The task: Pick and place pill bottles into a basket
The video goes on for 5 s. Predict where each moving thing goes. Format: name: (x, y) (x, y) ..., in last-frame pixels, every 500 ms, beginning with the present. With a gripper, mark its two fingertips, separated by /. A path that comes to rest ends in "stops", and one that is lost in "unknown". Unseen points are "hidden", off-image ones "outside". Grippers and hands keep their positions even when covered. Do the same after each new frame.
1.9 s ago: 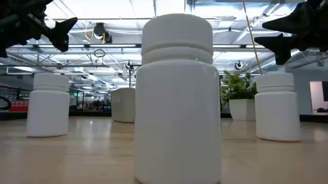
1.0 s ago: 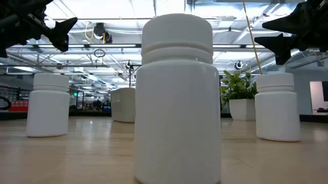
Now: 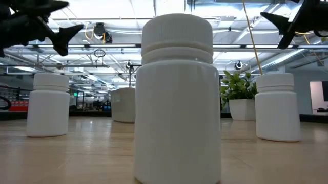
white pill bottle: (277, 107) (277, 107) (277, 107) (277, 107) (277, 107) (277, 107) (277, 107) (277, 107) (277, 107) (265, 98) (206, 64)
robot's left gripper: (84, 25)/(69, 3) (79, 26)/(69, 5) (78, 28)/(68, 8) (80, 27)/(70, 7) stops
robot's right gripper: outside/(260, 17) (266, 4)/(259, 21) outside outside outside/(257, 26) (263, 51)/(268, 64) (266, 65)/(274, 78) (273, 86)/(282, 99) (272, 90)/(278, 100) (265, 90)/(271, 98) (197, 52)/(207, 62)

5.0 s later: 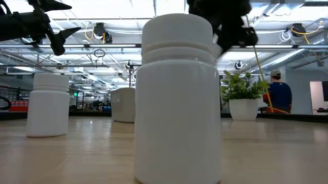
white pill bottle: (206, 64) hidden (157, 25) hidden hidden hidden hidden hidden hidden hidden hidden
robot's right gripper: (197, 52)/(207, 62) (155, 17)/(162, 28) (158, 12)/(164, 21) (159, 28)/(165, 35) (164, 75)/(169, 78) (169, 91)/(173, 92) (167, 97)/(170, 97) (171, 97)/(172, 97) (170, 102)/(171, 102) stops

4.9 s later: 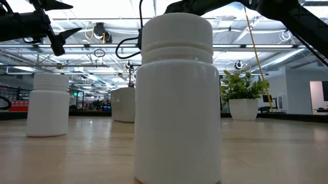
robot's left gripper: (82, 28)/(73, 7) (82, 28)/(73, 7) (83, 29)/(74, 8) (83, 26)/(73, 4) outside outside (94, 5)/outside (80, 31)/outside (81, 32)/(83, 1) (50, 71)/(52, 50) (55, 81)/(56, 60)
robot's right gripper: (169, 104)/(171, 103) (167, 95)/(170, 96) (160, 55)/(166, 62) (161, 18)/(168, 33) outside/(160, 12) outside outside outside outside outside outside

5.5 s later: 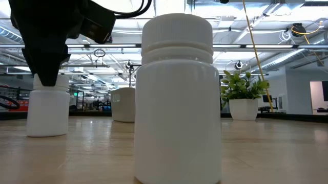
white pill bottle: (49, 105) (49, 105) (51, 103) (91, 68) (121, 39) (131, 31) (134, 46) (132, 66) (134, 77) (138, 87) hidden
robot's left gripper: (49, 99)/(50, 88) (50, 98)/(52, 88) (53, 96)/(54, 90) (81, 76)/(87, 67) (120, 30)/(128, 19) (130, 27)/(136, 17) (126, 44)/(132, 37) (129, 65)/(133, 61) (133, 74)/(137, 71) (137, 86)/(141, 84) (145, 88)/(151, 86)

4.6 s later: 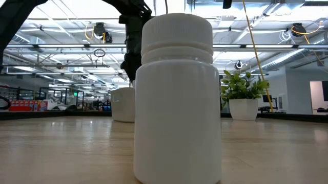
robot's left gripper: (138, 88)/(141, 86) (146, 88)/(150, 87) (145, 88)/(147, 88) (138, 88)/(135, 88) (150, 92)/(145, 92) (149, 104)/(143, 107) (154, 102)/(146, 107) (142, 104)/(139, 107) (136, 100)/(147, 97) (147, 100)/(160, 95) (145, 113)/(158, 110)

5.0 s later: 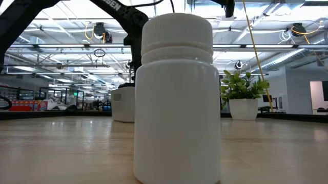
robot's left gripper: (145, 113)/(158, 110) (145, 113)/(153, 111) (143, 112)/(146, 112) (137, 109)/(149, 106) (145, 105)/(159, 100) (150, 105)/(164, 101) (144, 114)/(158, 111) (144, 114)/(155, 112) (144, 114)/(152, 113) (132, 110)/(138, 110) (132, 87)/(138, 85)

